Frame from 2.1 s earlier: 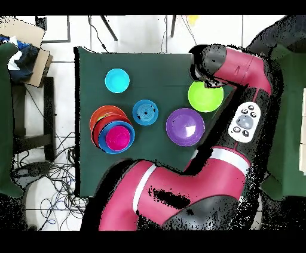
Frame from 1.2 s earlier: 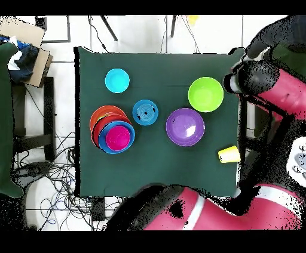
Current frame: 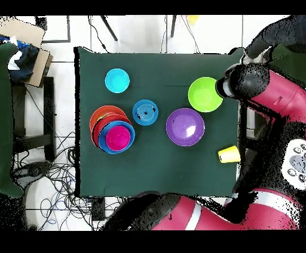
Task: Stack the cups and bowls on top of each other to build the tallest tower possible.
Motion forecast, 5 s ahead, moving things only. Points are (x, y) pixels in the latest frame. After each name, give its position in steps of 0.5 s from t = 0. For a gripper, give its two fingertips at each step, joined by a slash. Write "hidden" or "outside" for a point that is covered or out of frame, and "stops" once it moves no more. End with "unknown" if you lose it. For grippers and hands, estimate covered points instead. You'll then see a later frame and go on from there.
gripper: (236, 77)/(239, 88) (223, 71)/(228, 81) (220, 68)/(224, 78) (210, 62)/(214, 71) (199, 58)/(203, 67) (191, 53)/(196, 62) (183, 44)/(187, 54) (177, 41)/(181, 51) (178, 40)/(182, 51) (184, 47)/(187, 57) (189, 49)/(192, 60)

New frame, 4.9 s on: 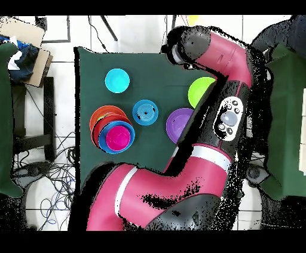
gripper: (188, 50)/(191, 60) (190, 50)/(193, 60) (194, 47)/(197, 58) (198, 47)/(202, 58) (204, 49)/(207, 59) (216, 54)/(219, 64) (216, 58)/(219, 67) (211, 57)/(214, 67) (207, 57)/(210, 66) (203, 61)/(206, 70) (202, 62)/(205, 71)

